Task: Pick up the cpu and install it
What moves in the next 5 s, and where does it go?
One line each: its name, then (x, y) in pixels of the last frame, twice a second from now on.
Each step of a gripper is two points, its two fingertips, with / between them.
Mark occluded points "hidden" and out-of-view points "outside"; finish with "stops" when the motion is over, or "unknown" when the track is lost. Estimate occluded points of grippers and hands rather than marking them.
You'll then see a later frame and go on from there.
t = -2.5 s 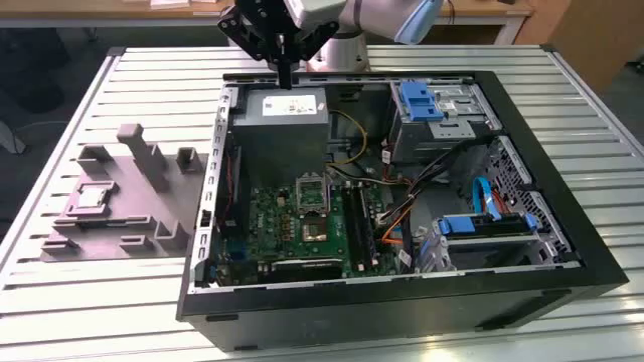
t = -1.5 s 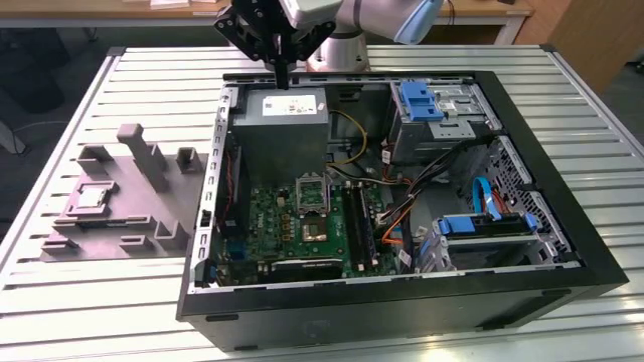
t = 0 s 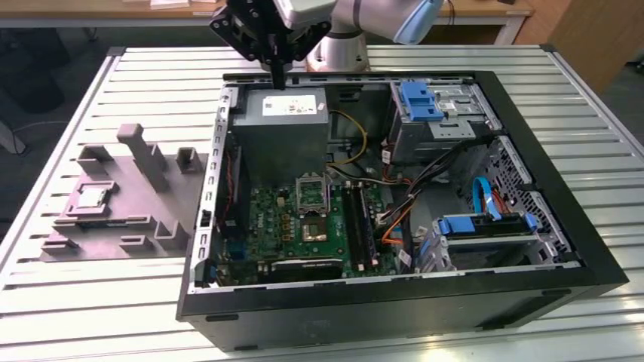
gripper: (282, 90)/(281, 90) (281, 90)/(280, 90) (277, 90)/(276, 90) (276, 90)/(275, 90) (274, 91)/(273, 91) stops

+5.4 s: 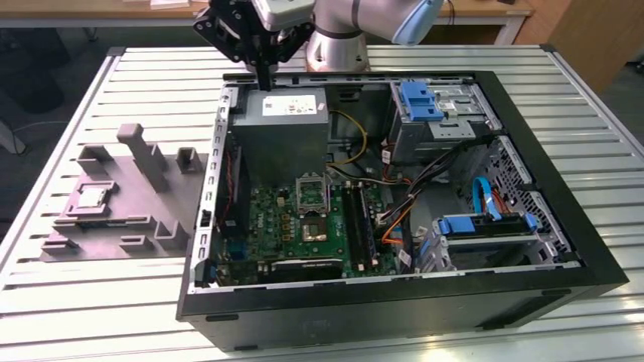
gripper: (268, 91)/(268, 91) (267, 91)/(267, 91) (267, 91)/(266, 91) (265, 92)/(264, 92) (256, 93)/(256, 93) (256, 93)/(256, 93) (256, 93)/(255, 93) stops

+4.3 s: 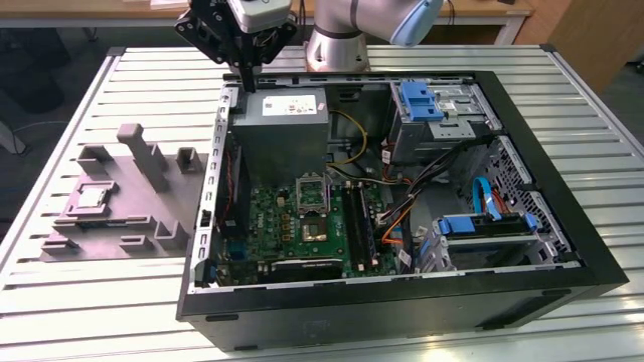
gripper: (253, 93)/(253, 93) (251, 93)/(250, 93) (246, 97)/(246, 97) (245, 97)/(245, 97) (244, 98)/(243, 98) (243, 99)/(242, 99) (240, 100)/(240, 100) (238, 100)/(238, 100) stops

